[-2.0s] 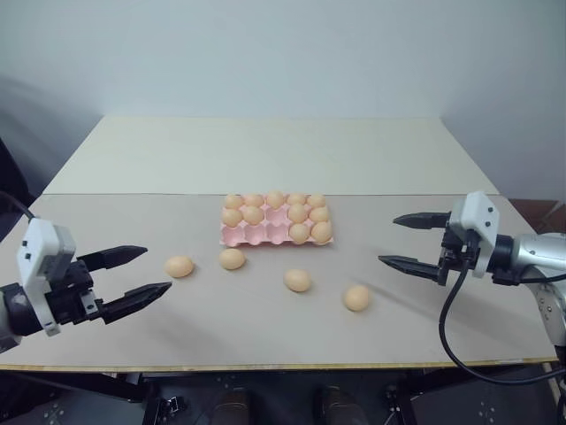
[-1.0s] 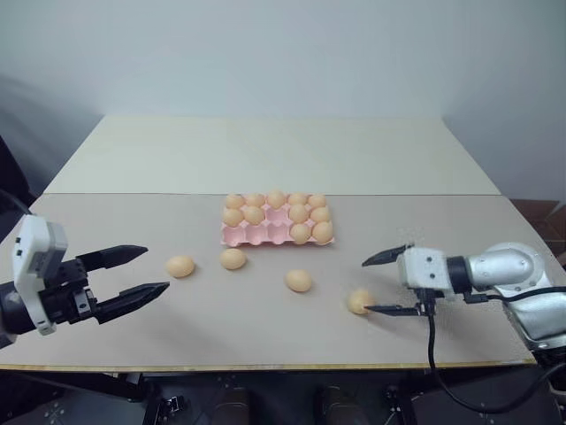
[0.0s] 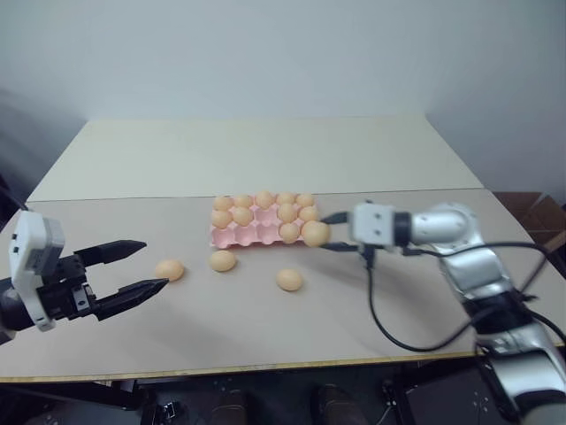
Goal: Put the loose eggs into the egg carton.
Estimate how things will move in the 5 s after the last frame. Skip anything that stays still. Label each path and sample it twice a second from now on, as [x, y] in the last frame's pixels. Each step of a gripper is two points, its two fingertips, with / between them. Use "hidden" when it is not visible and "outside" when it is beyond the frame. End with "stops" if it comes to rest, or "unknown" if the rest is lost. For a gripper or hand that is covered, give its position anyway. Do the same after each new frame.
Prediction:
brown egg: [316, 234] [267, 212] [264, 230] [266, 232] [264, 232] [264, 232] [266, 232] [266, 232] stops
brown egg: [289, 280] [288, 281] [286, 280] [288, 280] [286, 280] [287, 280] [288, 280] [288, 283] [270, 235] [262, 215] [260, 212]
left gripper: [147, 244]/[169, 280] [147, 243]/[169, 279] [144, 246]/[167, 282] [125, 256]/[149, 289] [131, 267]/[154, 300] [135, 263]/[158, 296] [140, 262]/[162, 295] [140, 259]/[163, 293] stops
right gripper: [318, 220]/[317, 246] [270, 200]/[266, 221] [262, 197]/[256, 235] [314, 196]/[302, 237] [367, 242]/[361, 284] [365, 239]/[359, 282] [305, 256]/[298, 296] [286, 270]/[280, 296] [268, 223]/[259, 245] [259, 201]/[247, 213] [292, 206]/[279, 231]

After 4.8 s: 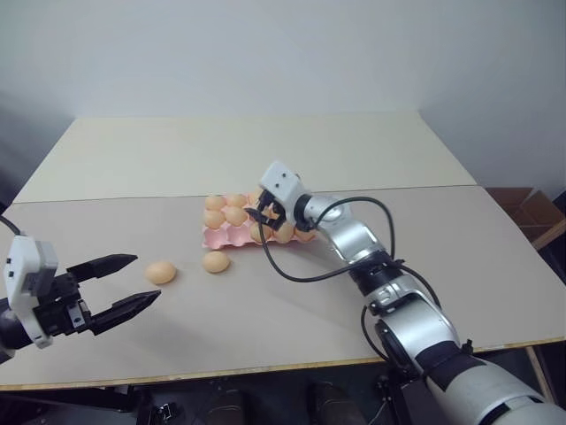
brown egg: [261, 232] [262, 232] [263, 232] [268, 232] stops
brown egg: [260, 212] [261, 212] [263, 212] [267, 212] stops
brown egg: [160, 272] [163, 272] [165, 271] [170, 269] [171, 269] [170, 267] [164, 247] [218, 227] [246, 231] [245, 235] [248, 235]
brown egg: [215, 261] [218, 261] [219, 261] [223, 259] stops
left gripper: [138, 257]/[162, 291] [139, 258]/[162, 292] [138, 259]/[162, 292] [125, 248]/[153, 276] [153, 252]/[174, 278] [167, 259]/[185, 274] [161, 238]/[180, 254] [212, 218]/[231, 233] [238, 205]/[256, 227] [180, 217]/[201, 247] [144, 245]/[169, 277]
right gripper: [260, 194]/[243, 209] [340, 223]/[333, 265] [352, 242]/[347, 285] [355, 251]/[351, 295] [352, 249]/[348, 294] [349, 251]/[345, 297] [348, 251]/[344, 297] [346, 249]/[340, 296] [346, 248]/[338, 294] [348, 244]/[341, 289] [355, 235]/[348, 278]

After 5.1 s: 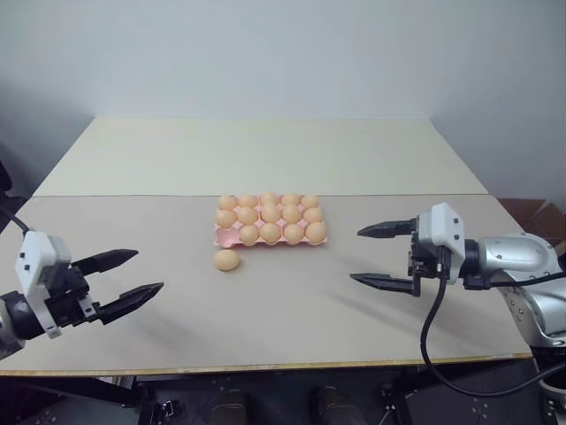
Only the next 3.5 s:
brown egg: [226, 259] [225, 259] [226, 259] [228, 259] [220, 264] [224, 235] [226, 224] [224, 236]
left gripper: [139, 251]/[164, 283] [135, 248]/[163, 280] [198, 235]/[223, 262] [213, 242]/[236, 264] [211, 253]/[230, 269] [217, 227]/[235, 239] [219, 206]/[241, 221] [204, 205]/[228, 226]

